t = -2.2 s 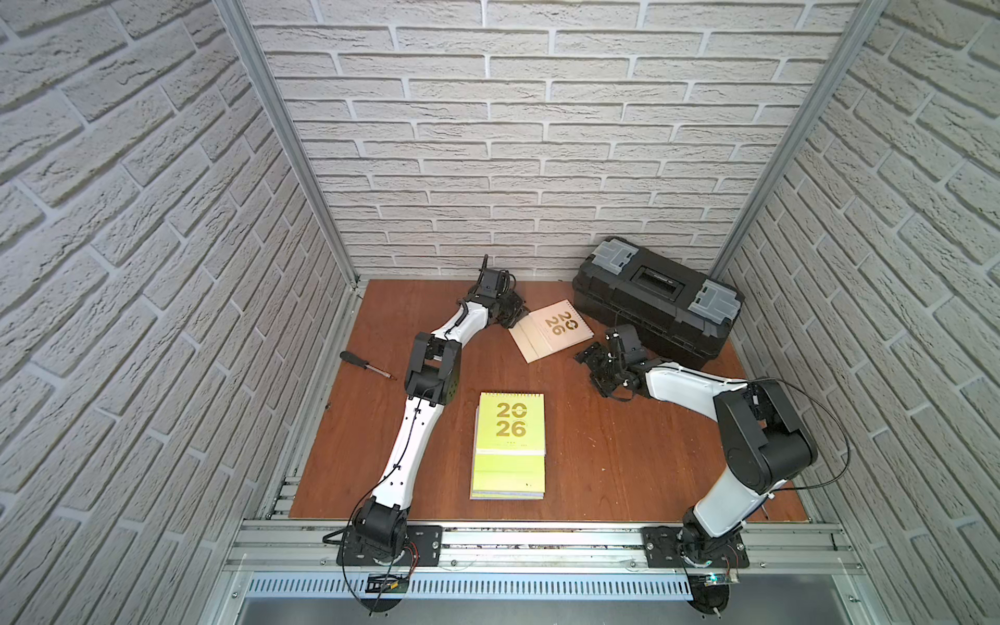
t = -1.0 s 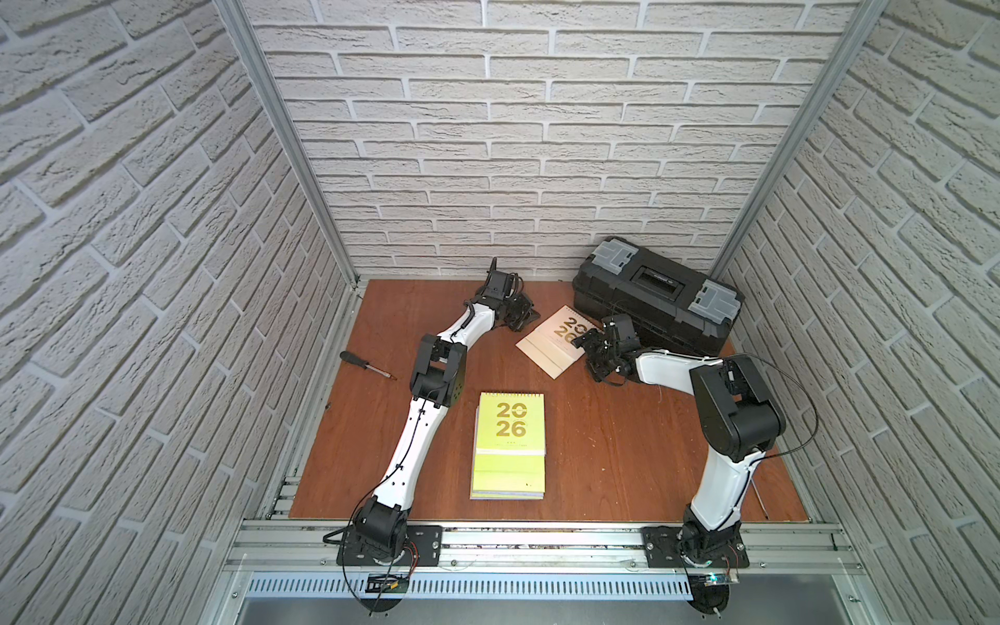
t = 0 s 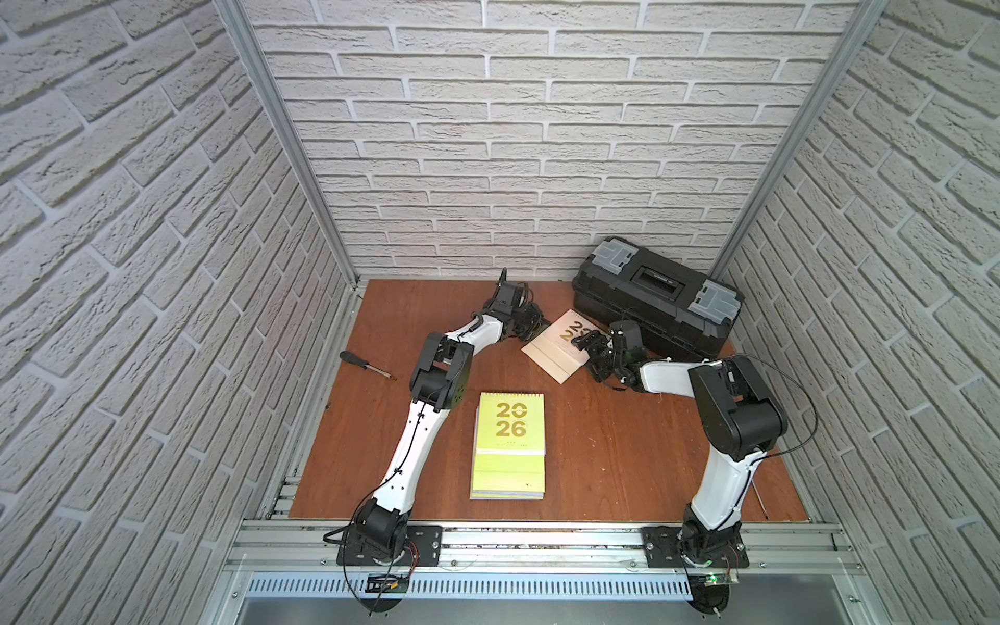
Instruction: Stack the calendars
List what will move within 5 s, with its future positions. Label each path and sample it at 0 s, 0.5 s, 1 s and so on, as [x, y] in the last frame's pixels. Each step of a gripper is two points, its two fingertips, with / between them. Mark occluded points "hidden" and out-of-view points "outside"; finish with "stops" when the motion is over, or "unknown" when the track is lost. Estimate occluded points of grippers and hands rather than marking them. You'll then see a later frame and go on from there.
peach 2026 desk calendar: [564, 344] [561, 344] [558, 341] [560, 337] [564, 338] [566, 342] [568, 343] [569, 343] [561, 364] [544, 407] [528, 433]
robot's left gripper: [552, 327]/[553, 326] [549, 326]/[549, 325] [543, 326]/[543, 325] [546, 332]/[546, 331] [546, 333]/[546, 332] [544, 337]/[544, 336] [530, 344]/[531, 343] [520, 340]/[520, 340] [508, 352]/[509, 352] [490, 381]/[490, 381] [476, 404]/[477, 403]
robot's right gripper: [573, 340]/[584, 362] [574, 338]/[581, 359] [573, 334]/[578, 353] [569, 325]/[571, 340] [572, 331]/[573, 339] [575, 341]/[576, 344] [579, 343]/[580, 346] [583, 342]/[584, 345] [575, 360]/[577, 363] [562, 409]/[563, 411] [542, 437]/[544, 437]

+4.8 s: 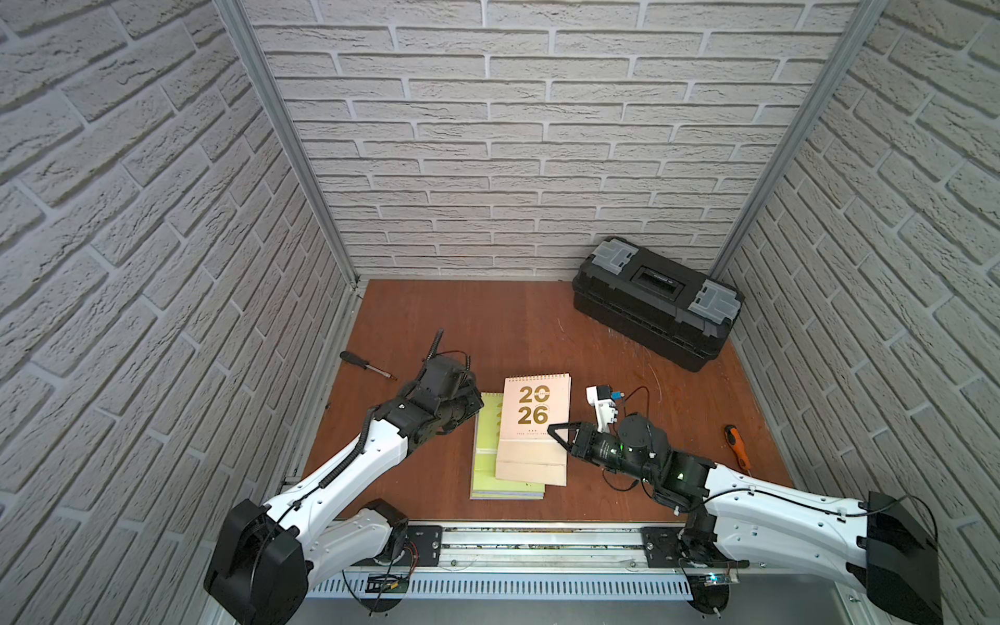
peach 2026 desk calendar: [533, 428] [520, 441] stops
robot's left gripper: [479, 399]/[480, 399] [472, 411]/[473, 410] [469, 420]/[470, 419] stops
robot's right gripper: [549, 429]/[551, 430] [534, 440]/[537, 441] [529, 441]/[532, 442] [524, 435]/[527, 437] [523, 433]/[525, 435] [525, 434]/[529, 436] [529, 434]/[536, 438] [534, 430]/[544, 434] [544, 427]/[556, 431] [566, 421]/[582, 423] [559, 431]/[574, 432]

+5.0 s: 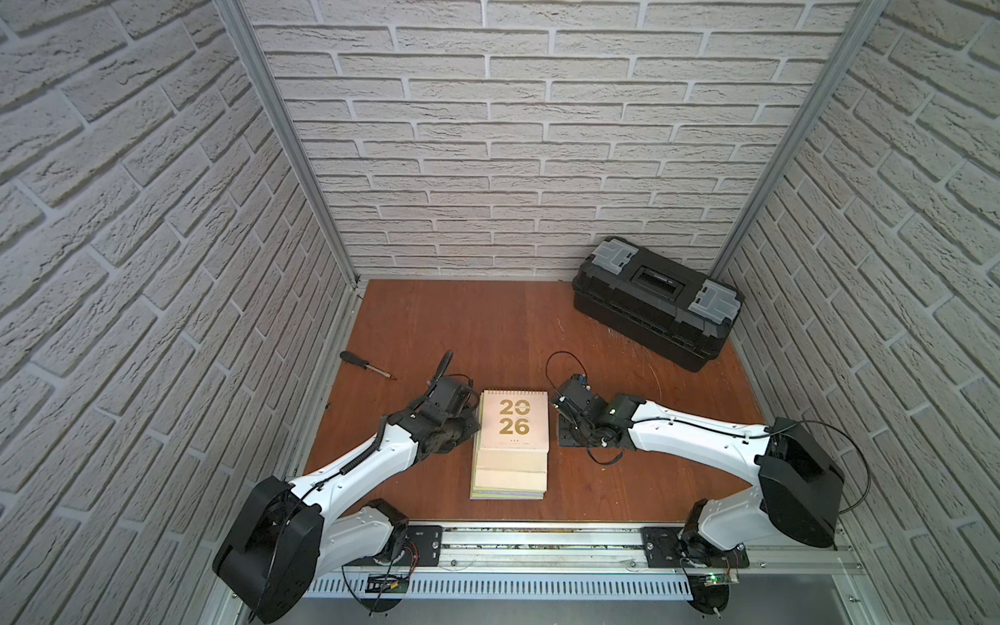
robot's left gripper: [471, 426]/[472, 426] [471, 427]/[472, 426] [473, 427]/[474, 426] [467, 426]/[468, 426] [454, 420]/[460, 416] [442, 409]/[465, 397] [419, 405]/[455, 385] [394, 380]/[434, 368] [369, 371]/[410, 365] [376, 371]/[414, 368] [375, 361]/[413, 358]
robot's right gripper: [560, 431]/[575, 432] [546, 431]/[561, 431] [546, 432]/[561, 431] [548, 428]/[563, 428] [562, 419]/[583, 420] [584, 407]/[616, 408] [613, 386]/[654, 391] [646, 367]/[688, 377] [667, 360]/[709, 373] [659, 355]/[699, 364] [647, 359]/[685, 364]

